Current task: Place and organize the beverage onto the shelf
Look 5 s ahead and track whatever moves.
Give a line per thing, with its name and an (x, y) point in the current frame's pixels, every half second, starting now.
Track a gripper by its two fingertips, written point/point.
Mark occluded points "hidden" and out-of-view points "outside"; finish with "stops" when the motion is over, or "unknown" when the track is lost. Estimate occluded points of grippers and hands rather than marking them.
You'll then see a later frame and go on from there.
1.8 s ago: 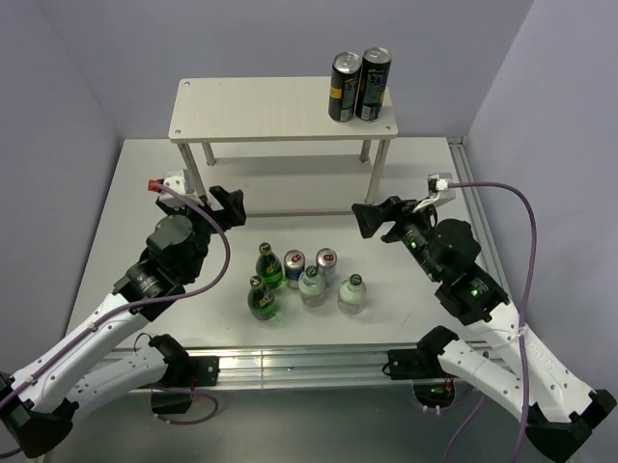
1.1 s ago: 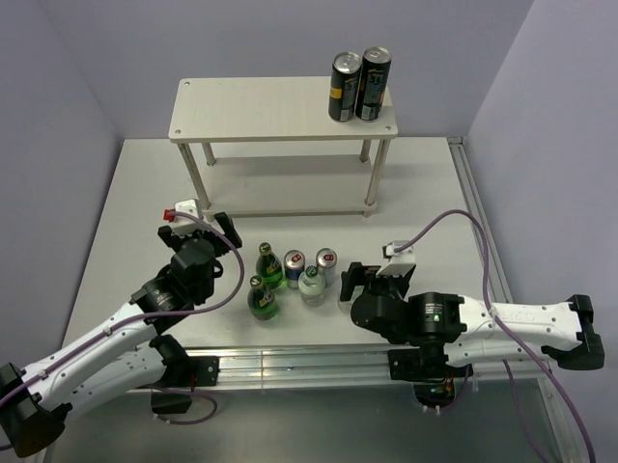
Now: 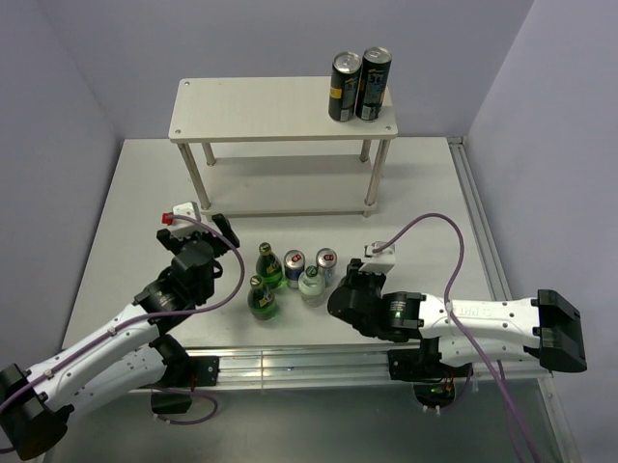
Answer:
robot's right gripper: (350, 265)/(361, 266) (352, 260)/(363, 261) (362, 213)/(373, 215) (350, 167)/(360, 170) (349, 156)/(359, 160) (343, 150)/(369, 161) (342, 152)/(371, 165) (337, 173)/(370, 184) (318, 233)/(354, 235) (304, 264)/(338, 262) (300, 269)/(325, 267)

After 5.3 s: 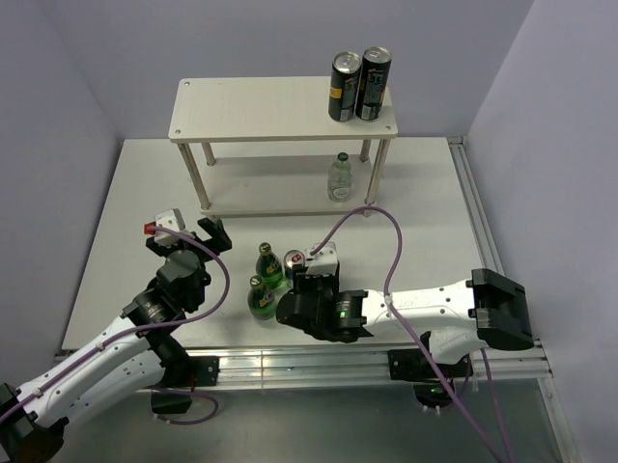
robot's left gripper: (185, 231)/(218, 220) (184, 232)/(218, 220) (184, 232)/(218, 220) (184, 232)/(218, 220) (184, 232)/(218, 220) (183, 232)/(217, 220) (183, 232)/(217, 220) (183, 232)/(217, 220) (183, 232)/(217, 220) (207, 227)/(242, 222) (239, 219)/(272, 223)
robot's right gripper: (302, 271)/(322, 269) (307, 265)/(318, 264) (311, 271)/(323, 270) (308, 254)/(320, 252) (310, 206)/(323, 205) (308, 179)/(320, 180) (307, 164)/(317, 165) (308, 156)/(318, 157) (301, 151)/(335, 157) (310, 180)/(348, 187) (345, 215)/(381, 223)

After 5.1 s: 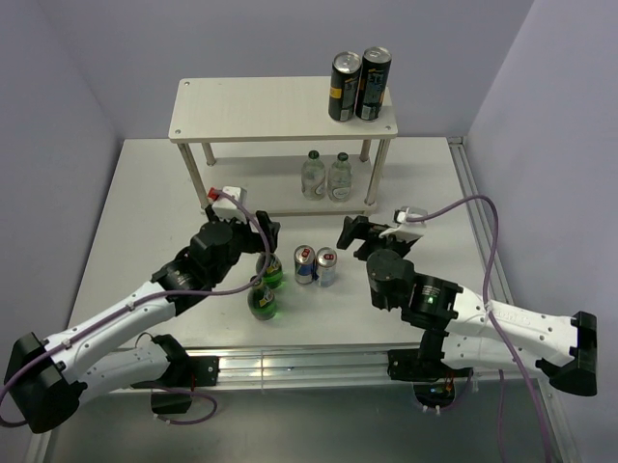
green glass bottle: (269, 267) (269, 267) (267, 266) (264, 265) (258, 257) (246, 211) (221, 150) (216, 127) (217, 96) (212, 92) (208, 88)
robot's left gripper: (246, 220)/(278, 224) (250, 235)/(283, 239) (246, 244)/(278, 246) (257, 242)/(266, 242) (247, 240)/(258, 241) (243, 190)/(254, 191) (201, 101)/(216, 100) (201, 74)/(215, 73) (194, 39)/(209, 37) (191, 39)/(205, 38) (181, 40)/(212, 34)
robot's right gripper: (348, 217)/(384, 225) (359, 222)/(393, 232) (362, 227)/(396, 237) (363, 230)/(397, 239) (364, 230)/(397, 239) (370, 228)/(403, 238) (375, 229)/(408, 240) (379, 231)/(411, 242) stops

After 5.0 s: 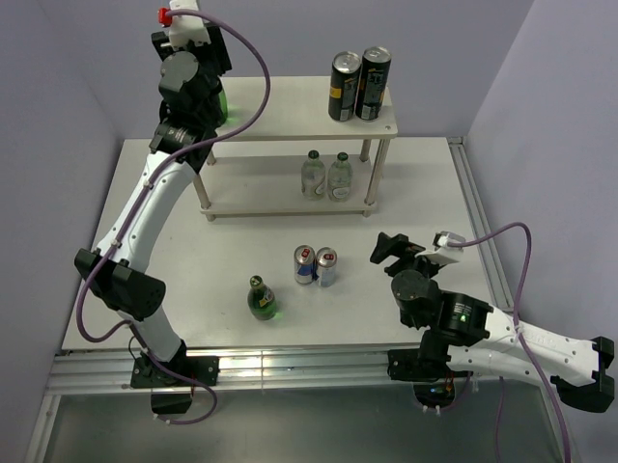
green glass bottle: (262, 299) (262, 299) (262, 299) (262, 299) (262, 299) hidden hidden hidden (243, 165) (237, 113) (242, 92)
robot's left gripper: (181, 40)/(212, 34) (168, 44)/(214, 35) (179, 102)/(227, 96) (232, 244)/(269, 248) (242, 271)/(278, 273) (237, 281)/(267, 277) (249, 272)/(259, 271) (257, 246)/(269, 246) (226, 131)/(240, 130) (211, 63)/(226, 61) (227, 37)/(241, 36)
robot's right gripper: (382, 233)/(413, 245) (383, 233)/(413, 245) (384, 234)/(414, 246) (374, 239)/(407, 248) (365, 252)/(397, 256) (379, 253)/(409, 261) (380, 254)/(411, 262) (383, 254)/(413, 263) (385, 254)/(414, 262) (390, 253)/(417, 263) (392, 253)/(418, 263)

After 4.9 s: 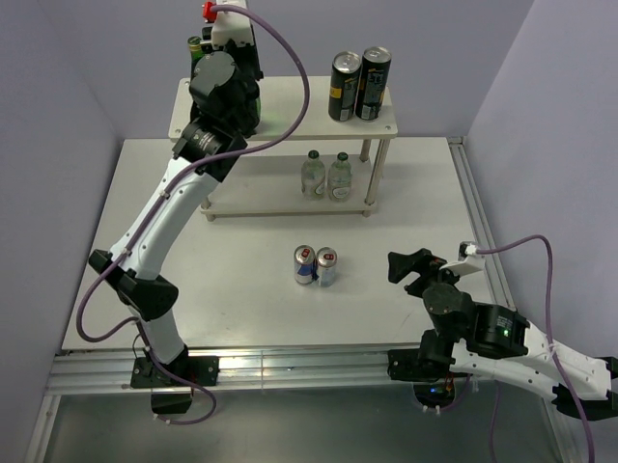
robot's left gripper: (227, 37)/(241, 35) (227, 42)/(241, 41) (231, 38)/(244, 37) (219, 32)/(252, 28) (210, 32)/(257, 26) (209, 70)/(263, 67) (256, 251)/(293, 257) (279, 279)/(314, 285) (281, 273)/(314, 277) (292, 254)/(310, 255) (270, 232)/(289, 232)

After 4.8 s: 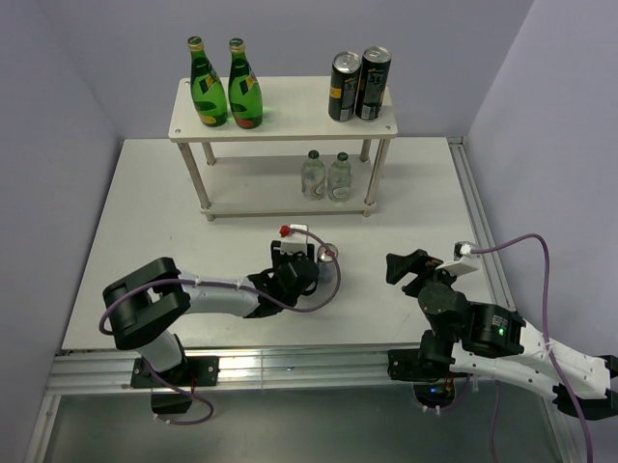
robot's left gripper: (288, 251)/(306, 253) (232, 200)/(251, 196) (216, 188)/(235, 184) (217, 180)/(235, 177) (211, 173)/(241, 167) (226, 189)/(260, 186) (296, 266)/(319, 283) (316, 261)/(341, 277) (324, 250)/(339, 256) (291, 221)/(310, 225) (237, 185)/(256, 184)

